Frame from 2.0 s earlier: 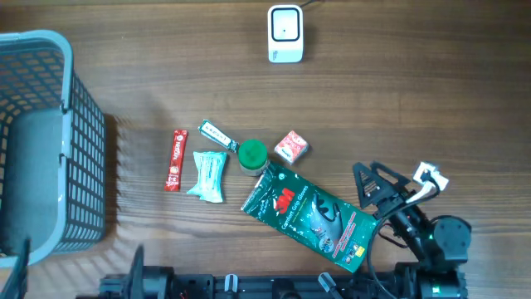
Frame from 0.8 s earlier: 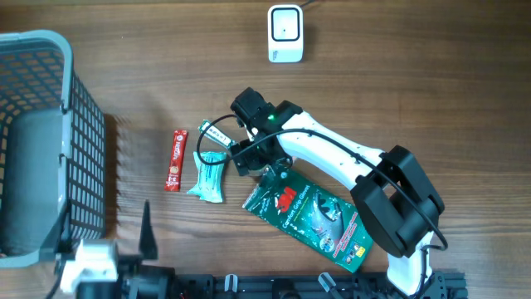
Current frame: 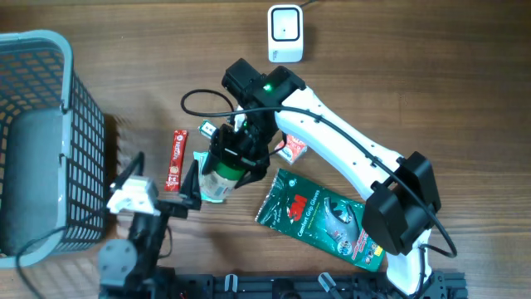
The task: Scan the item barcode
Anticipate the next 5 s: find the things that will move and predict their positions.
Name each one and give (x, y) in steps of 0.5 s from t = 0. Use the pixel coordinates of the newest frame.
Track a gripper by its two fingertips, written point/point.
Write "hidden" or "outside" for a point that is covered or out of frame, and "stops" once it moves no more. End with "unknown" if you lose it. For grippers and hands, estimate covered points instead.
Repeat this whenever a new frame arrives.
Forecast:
small jar with green lid: (222, 178) (261, 164) hidden hidden hidden (521, 119) stops
left gripper: (141, 153)/(196, 160) (153, 156)/(204, 166) stops
right gripper: (206, 169)/(241, 183) (246, 154)/(280, 171) outside outside outside outside (334, 114)/(358, 112) (304, 134)/(327, 136) (303, 141)/(319, 133) (333, 129)/(342, 102) (329, 132)/(334, 104)

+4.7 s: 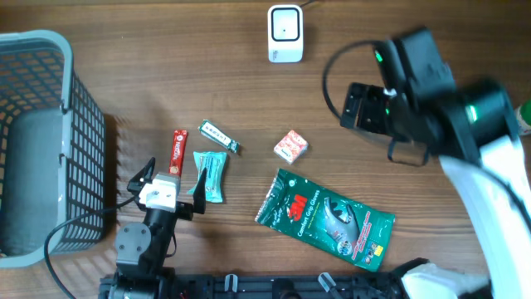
small red and white pack: (291, 147) (290, 145) (286, 137) (267, 104) hidden hidden hidden hidden (517, 100) (507, 97) (501, 95)
right gripper: (345, 125)/(352, 90) (318, 137)/(321, 113) (292, 139)/(293, 126) (272, 104)/(274, 98) outside outside outside outside (519, 103)/(516, 91) (472, 91)/(460, 71) (359, 159)/(370, 149)

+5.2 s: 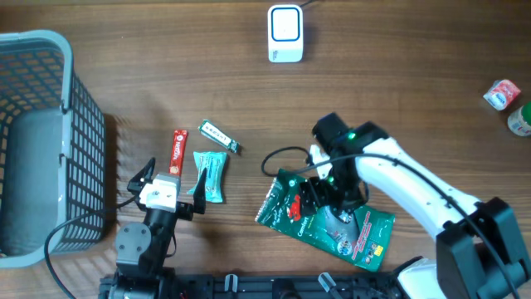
green 3M gloves package: (324, 219) (319, 211) (314, 202) (296, 197) (286, 182) (280, 160) (295, 126) (336, 98) (324, 115) (302, 137) (294, 132)
right gripper: (305, 210)/(335, 209) (304, 202)/(330, 202) (303, 194)/(325, 194) (304, 173)/(310, 156) (295, 163)/(297, 145) (280, 159)/(285, 150) (305, 128)/(305, 119) (343, 111)/(342, 103) (326, 125)/(329, 119) (290, 125)/(292, 114) (280, 141)/(287, 138)

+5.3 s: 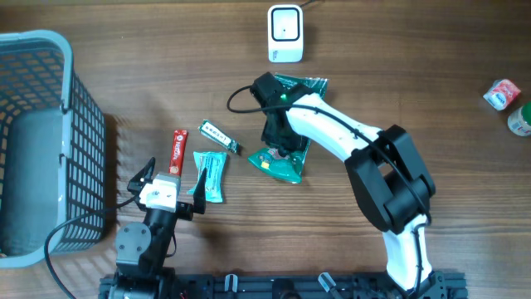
green 3M gloves package: (290, 129) (334, 146) (317, 140) (271, 134) (260, 138) (302, 122) (343, 105) (346, 59) (305, 26) (298, 18) (450, 51)
right gripper: (275, 149)/(285, 150) (261, 137)/(283, 147) (275, 141)/(289, 150) (264, 141)/(268, 141) (257, 134)/(254, 128) (298, 112)/(297, 107) (343, 97)/(339, 90) (345, 66)/(343, 59) (301, 33)/(300, 25) (296, 17)/(296, 10) (446, 51)/(442, 43)

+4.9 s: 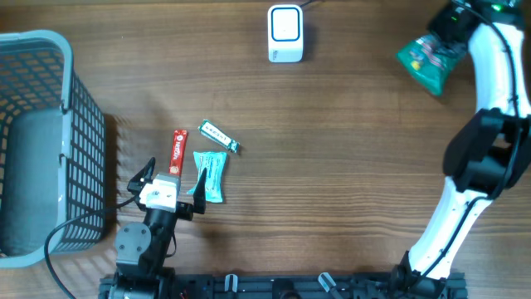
green 3M gloves package: (442, 46) (497, 87) stops
green and white stick pack: (219, 136) (219, 136) (224, 137) (229, 139) (241, 137) (282, 124) (307, 99) (317, 84) (293, 49) (305, 24) (406, 64)
right gripper: (436, 46)/(432, 38) (507, 89)/(505, 73) (409, 111)/(412, 97) (311, 133)/(318, 122) (241, 146)/(250, 137) (286, 127)/(283, 119) (309, 98)/(307, 90) (317, 84)/(317, 76) (295, 54)/(294, 46) (307, 33)/(307, 25) (408, 69)/(405, 61)

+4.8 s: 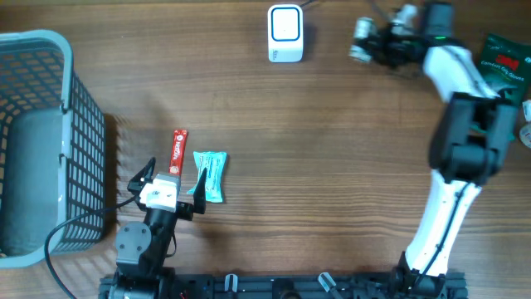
green and white stick pack: (362, 40) (471, 100) stops
light teal packet: (208, 176) (208, 176) (208, 176) (208, 176) (207, 174) (229, 152) (268, 129) (280, 149) (281, 124) (286, 46) (296, 16)
right gripper: (363, 47)/(363, 38) (475, 102)/(468, 95) (339, 135)/(326, 126) (228, 162)/(213, 152) (221, 167)/(210, 158) (244, 153)/(238, 145) (288, 140)/(287, 132) (302, 161)/(302, 152) (305, 130)/(301, 122) (300, 55)/(300, 47) (302, 34)/(309, 23)

